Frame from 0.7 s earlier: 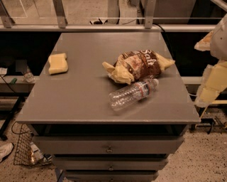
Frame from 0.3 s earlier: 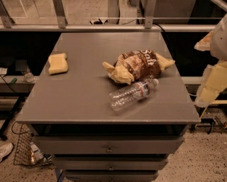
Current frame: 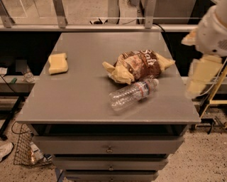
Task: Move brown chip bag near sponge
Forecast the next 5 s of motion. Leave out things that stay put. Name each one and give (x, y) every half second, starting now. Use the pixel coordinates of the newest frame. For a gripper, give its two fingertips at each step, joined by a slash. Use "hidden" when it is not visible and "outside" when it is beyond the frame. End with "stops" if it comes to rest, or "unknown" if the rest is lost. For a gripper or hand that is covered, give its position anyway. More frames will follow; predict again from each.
brown chip bag: (138, 66) (138, 66) (138, 66) (138, 66) (137, 66) (137, 66) (137, 65) (136, 65) (135, 64) (127, 61) (126, 59)
robot gripper with yellow fingers: (190, 97)/(182, 42) (163, 84)/(153, 35) (146, 79)/(132, 34) (138, 80)/(123, 37) (132, 81)/(116, 41) (128, 80)/(113, 46) (124, 76)/(113, 50) (121, 70)/(115, 55) (118, 64)/(116, 59) (113, 54)/(111, 49) (112, 50)/(111, 47)

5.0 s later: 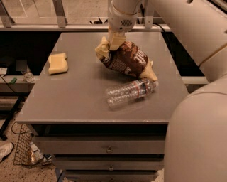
brown chip bag: (126, 59) (113, 55) (100, 50) (89, 50) (82, 51) (81, 51) (81, 53) (83, 56) stops
yellow sponge: (58, 64) (58, 64) (58, 64) (58, 64) (58, 64) (57, 64) (56, 64) (54, 64) stops
robot gripper with yellow fingers: (112, 50)/(111, 47) (100, 47)/(99, 43) (88, 43)/(87, 39) (77, 45)/(75, 41) (68, 47)/(67, 42) (68, 47)/(66, 43) (68, 51)/(63, 41) (72, 57)/(57, 34) (79, 61)/(57, 28) (91, 60)/(68, 27) (113, 54)/(93, 25)

